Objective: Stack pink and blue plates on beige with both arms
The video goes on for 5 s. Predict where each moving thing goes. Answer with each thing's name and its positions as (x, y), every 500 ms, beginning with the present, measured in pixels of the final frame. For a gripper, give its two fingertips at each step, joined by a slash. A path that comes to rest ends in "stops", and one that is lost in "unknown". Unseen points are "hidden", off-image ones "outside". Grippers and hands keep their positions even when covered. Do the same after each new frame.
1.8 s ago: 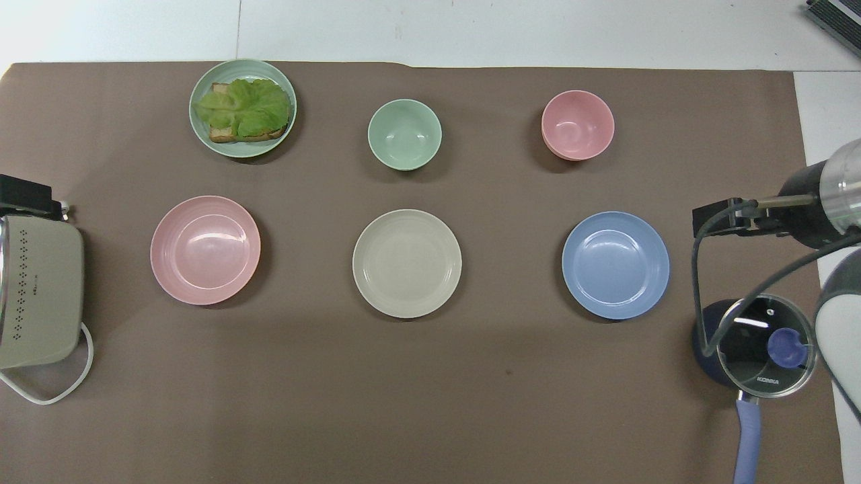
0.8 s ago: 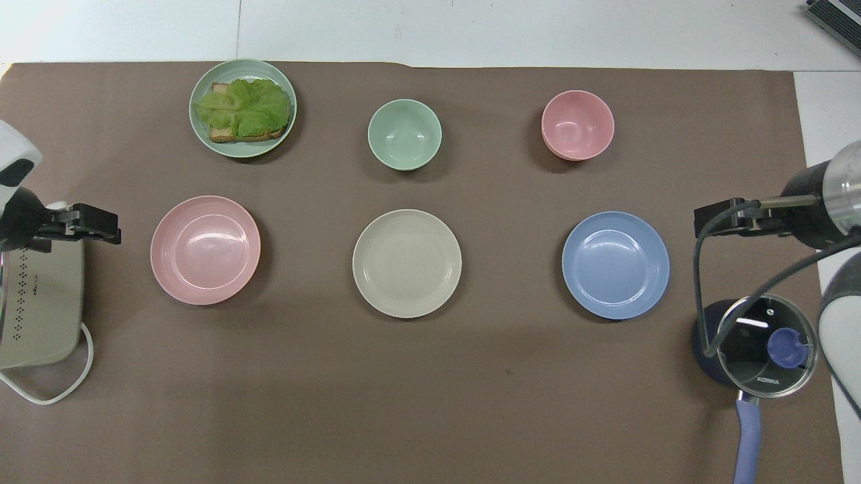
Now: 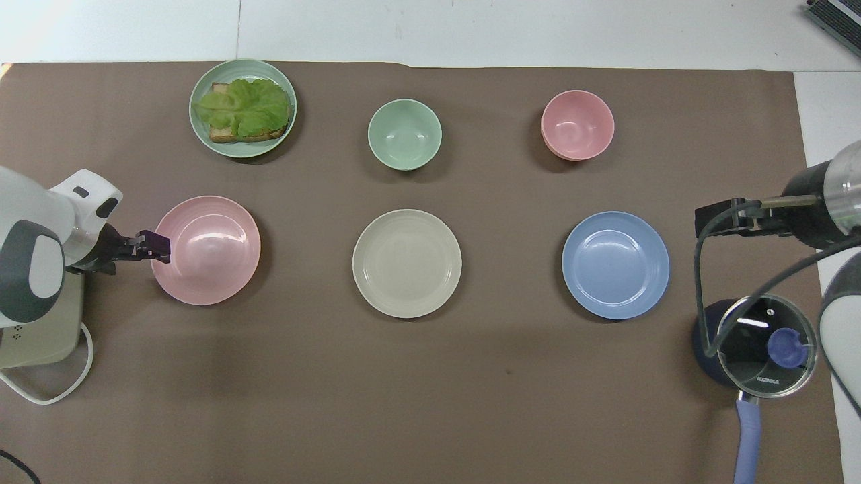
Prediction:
pink plate: (206, 250) (206, 250) (207, 251) (214, 249) (265, 246) (364, 251) (403, 257) stops
robot's left gripper: (160, 255)/(108, 267) (183, 266)/(136, 278) (170, 273)/(155, 276) (152, 266)/(150, 267) (191, 257)/(188, 257) (320, 259)/(318, 260) (351, 269)/(348, 269) (363, 259)/(334, 266) (297, 217)/(246, 228) (178, 185)/(112, 189) (132, 192)/(57, 193)
robot's right gripper: (781, 228)/(702, 229) (781, 228)/(702, 229) (781, 228)/(702, 229) (781, 229)/(702, 230) (781, 229)/(702, 230) (782, 229)/(703, 230) (781, 229)/(702, 230) (779, 229)/(701, 230) (778, 229)/(700, 230) (777, 225)/(699, 225) (743, 221)/(675, 220)

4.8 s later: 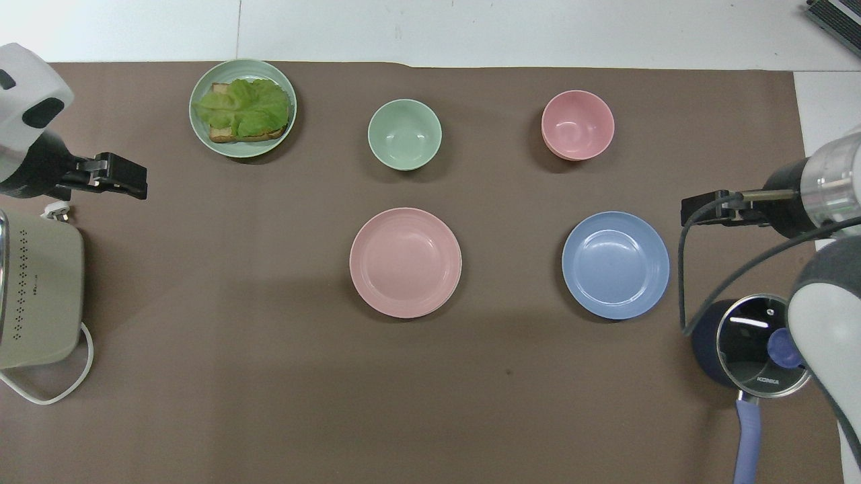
blue plate: (615, 265) (615, 265) (615, 265) (615, 265) (615, 265) (614, 264) (603, 253) (574, 244) (478, 235) (422, 236) (410, 243)
robot's left gripper: (141, 189)/(69, 191) (131, 192)/(57, 194) (124, 192)/(50, 195) stops
robot's right gripper: (764, 219)/(690, 219) (715, 215)/(656, 215) (698, 213)/(648, 216) (695, 226)/(648, 229) (691, 227)/(650, 232) (671, 248)/(656, 251) (661, 246)/(659, 247) (647, 231)/(645, 232) (546, 228)/(544, 228) (486, 239)/(483, 238) (474, 246)/(472, 245)

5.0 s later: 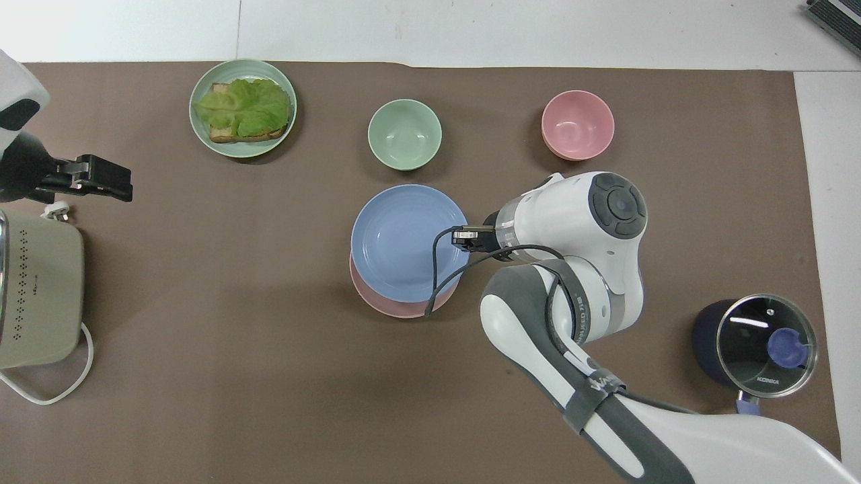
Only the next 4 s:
blue plate: (410, 243) (409, 254) (398, 257) (404, 260) stops
robot's right gripper: (474, 247)/(472, 247) (472, 257)/(470, 257) (460, 259)/(457, 258) (480, 247)/(451, 244) (604, 210)/(550, 201) (742, 213)/(672, 201) (813, 222)/(729, 216) (812, 236)/(733, 232) (813, 235)/(734, 230)

